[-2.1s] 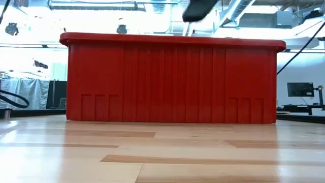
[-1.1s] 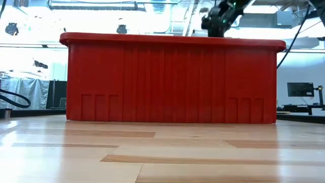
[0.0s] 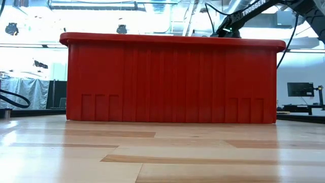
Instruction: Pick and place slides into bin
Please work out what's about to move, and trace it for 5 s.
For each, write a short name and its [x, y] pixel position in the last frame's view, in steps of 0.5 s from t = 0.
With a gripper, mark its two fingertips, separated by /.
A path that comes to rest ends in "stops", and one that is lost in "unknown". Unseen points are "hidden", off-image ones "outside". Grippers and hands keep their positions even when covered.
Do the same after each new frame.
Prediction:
robot's right gripper: [206, 72]/[206, 72] [207, 77]/[208, 77] [208, 77]/[208, 77] [208, 77]/[209, 78] [208, 76]/[209, 78] [208, 76]/[209, 79] [206, 71]/[207, 73] [195, 15]/[197, 20] outside outside outside

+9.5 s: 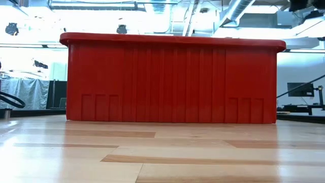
robot's left gripper: outside outside outside outside outside [31, 5]/outside [25, 20]/[11, 14] [22, 20]/[8, 13] stops

